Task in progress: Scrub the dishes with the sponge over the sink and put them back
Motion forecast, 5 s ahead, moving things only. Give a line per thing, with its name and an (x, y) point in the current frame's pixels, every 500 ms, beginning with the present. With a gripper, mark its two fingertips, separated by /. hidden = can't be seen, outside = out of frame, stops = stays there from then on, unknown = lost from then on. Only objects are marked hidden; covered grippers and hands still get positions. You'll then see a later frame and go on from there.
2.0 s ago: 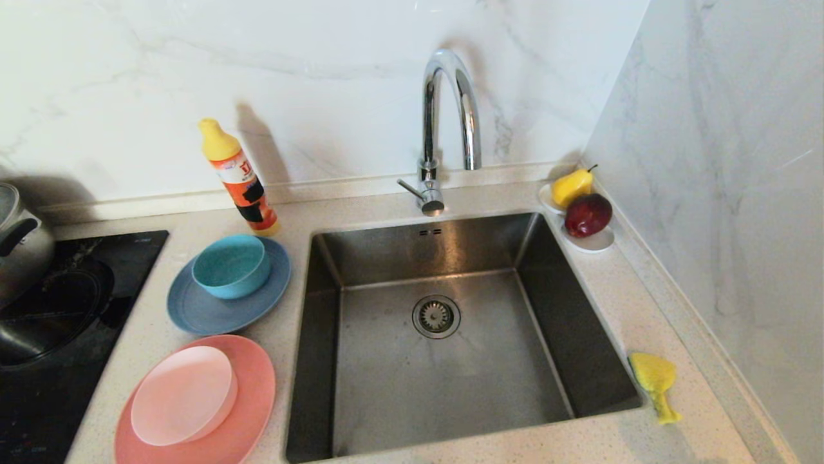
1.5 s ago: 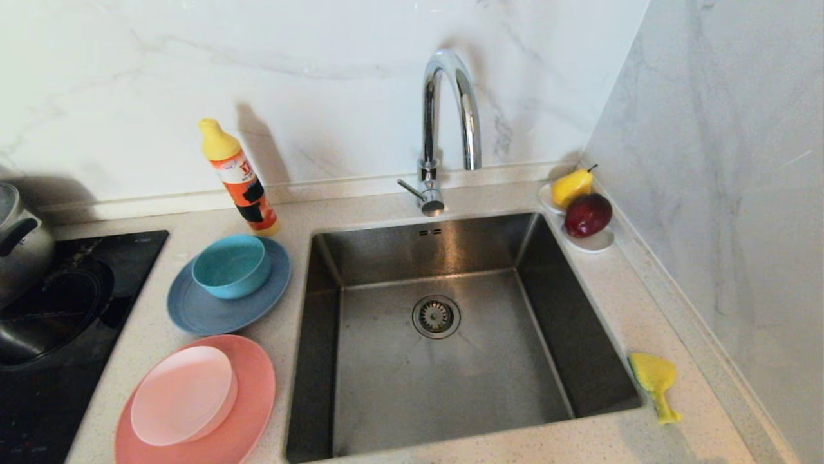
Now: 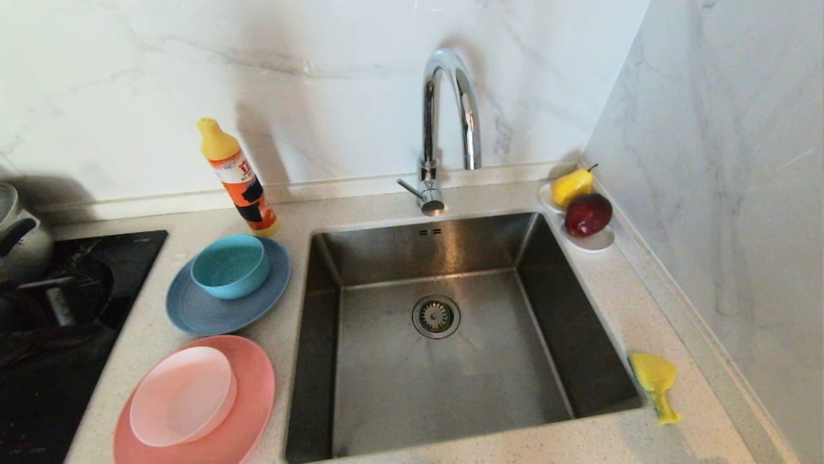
orange dish soap bottle with yellow cap: (239, 179) (239, 179) (239, 179) (239, 179) (240, 178) (241, 177) (245, 171) (248, 167) (233, 141) (215, 109) (198, 77)
robot's left gripper: (92, 286)/(94, 286) (162, 246)/(188, 242) (172, 236)/(223, 226) (193, 228)/(248, 218) (209, 217)/(262, 207) (225, 205)/(276, 194) (234, 198)/(284, 187) (238, 196)/(284, 186) (248, 188)/(272, 183) (230, 164)/(256, 157) (200, 125)/(234, 118)

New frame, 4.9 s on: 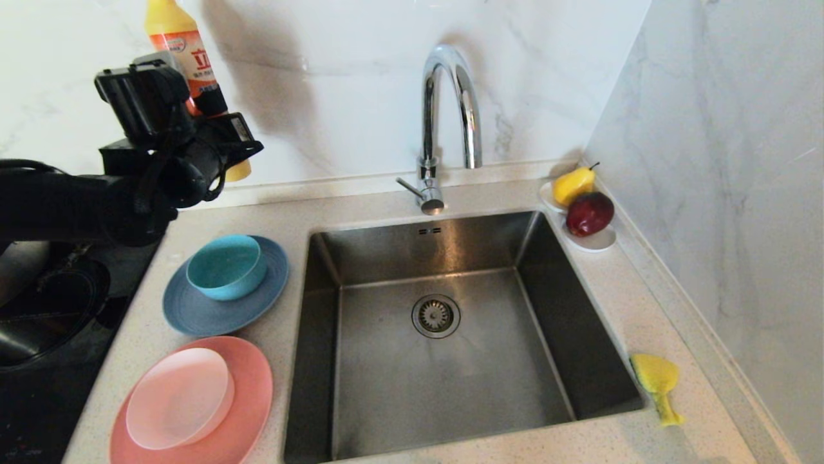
orange dish soap bottle with yellow cap: (198, 81) (197, 53) (194, 29) (316, 47) (468, 76) (628, 109) (720, 164) (702, 241) (672, 299) (642, 341) (615, 363)
robot's left gripper: (204, 131)/(236, 123) (206, 106)/(252, 108) (214, 32)/(270, 41) (334, 23)/(394, 40) (482, 64)/(549, 89) (567, 110)/(631, 139) (614, 182)/(666, 217) (596, 248)/(630, 285) (587, 294)/(609, 332) (566, 322)/(582, 357) (549, 338)/(560, 371)

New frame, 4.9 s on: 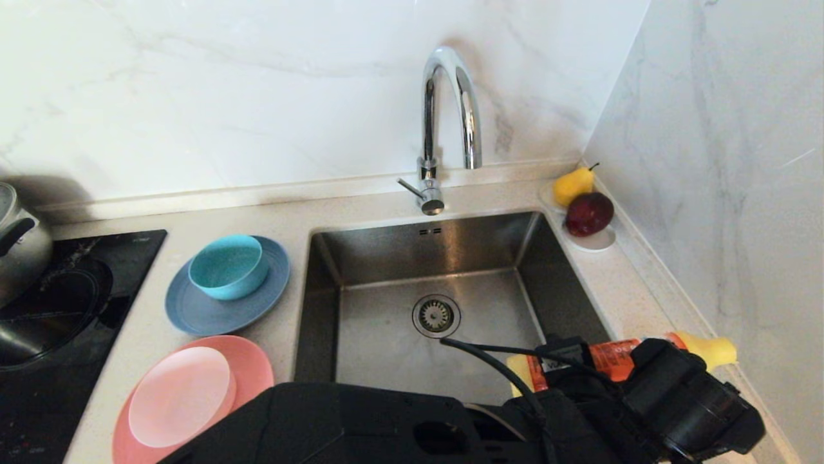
orange dish soap bottle with yellow cap: (617, 362) (606, 370) (596, 378) (586, 385) (585, 383) (584, 381) (582, 379) (582, 381) (581, 384) (581, 382) (602, 367)
robot's left gripper: (552, 336)/(563, 370) (544, 344)/(552, 376) (540, 351)/(546, 383) (531, 354)/(534, 385) (527, 357)/(529, 388) (526, 352)/(527, 384) (529, 344)/(532, 375) (528, 347)/(530, 378) (527, 351)/(529, 381) (526, 350)/(527, 380) (542, 343)/(551, 374)

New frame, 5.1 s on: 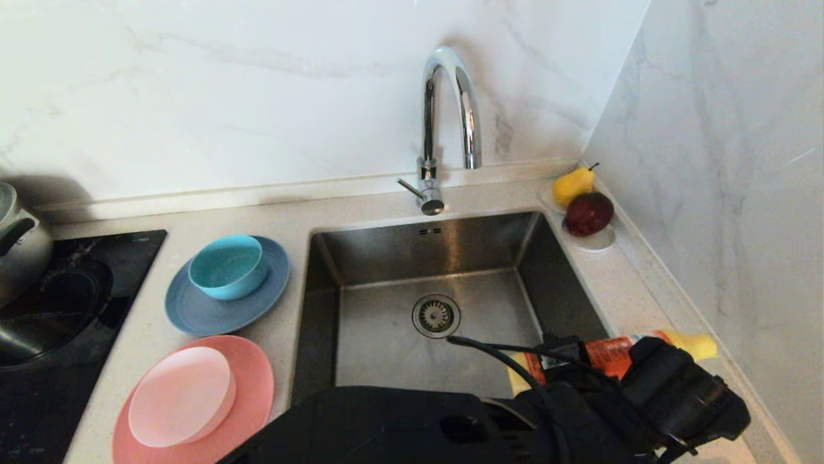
orange dish soap bottle with yellow cap: (610, 361) (677, 240) (671, 102) (476, 6) (265, 9) (180, 40) (209, 100) (245, 141) (266, 153) (270, 145) (275, 148)
robot's left gripper: (548, 335)/(559, 366) (592, 246)/(621, 278) (595, 110)/(650, 136) outside outside (170, 83)/(212, 74) (196, 149)/(231, 138) (241, 187)/(269, 177) (260, 196)/(285, 186) (259, 179)/(283, 170) (255, 174)/(280, 164)

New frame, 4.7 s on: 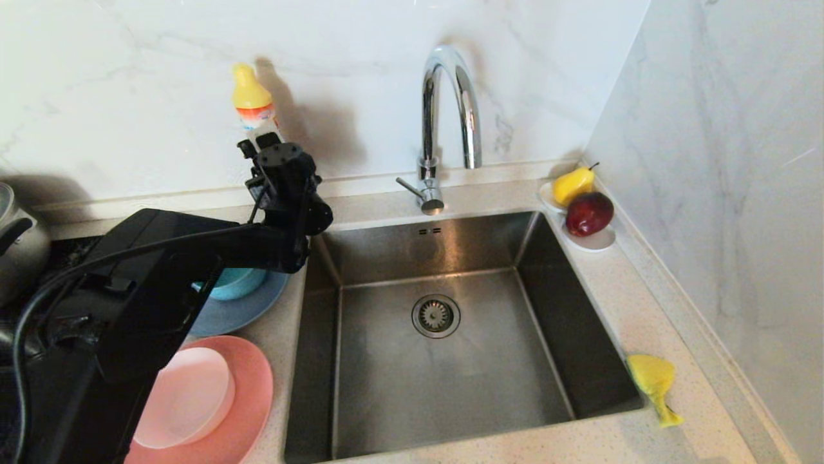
orange dish soap bottle with yellow cap: (272, 142) (276, 151) (281, 160) (283, 164) (278, 157) (279, 158) (281, 164) (278, 169) (272, 173) stops
robot's left gripper: (253, 170)/(279, 160) (258, 179)/(282, 170) (262, 186)/(286, 176) (263, 188)/(286, 178) (255, 180)/(279, 170) (258, 181)/(282, 171) (266, 192)/(289, 183) (262, 195)/(293, 183) (252, 189)/(294, 172) (244, 178)/(292, 159) (218, 136)/(274, 112)

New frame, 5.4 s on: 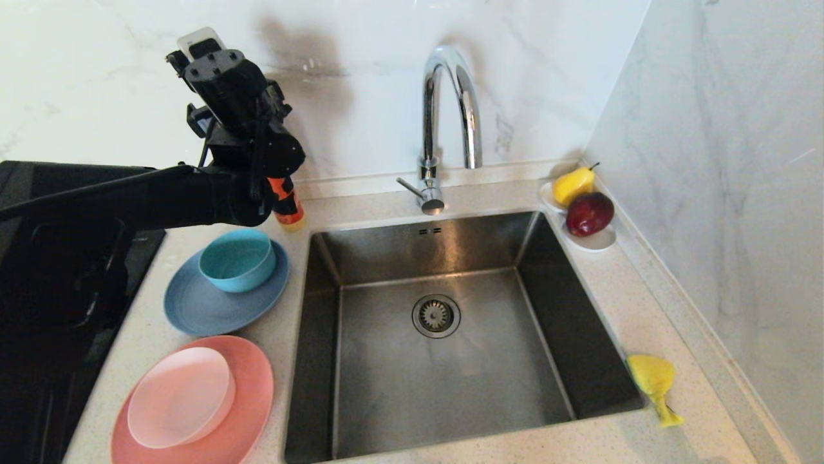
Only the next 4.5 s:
robot's left gripper: (194, 109)/(256, 83) (157, 58)/(209, 36) (138, 1)/(139, 1) (250, 81)/(251, 81) (348, 131)/(348, 131) (390, 156)/(390, 156) (401, 161)/(401, 161) (400, 166)/(400, 166) (401, 172)/(402, 171) (401, 182)/(402, 182)

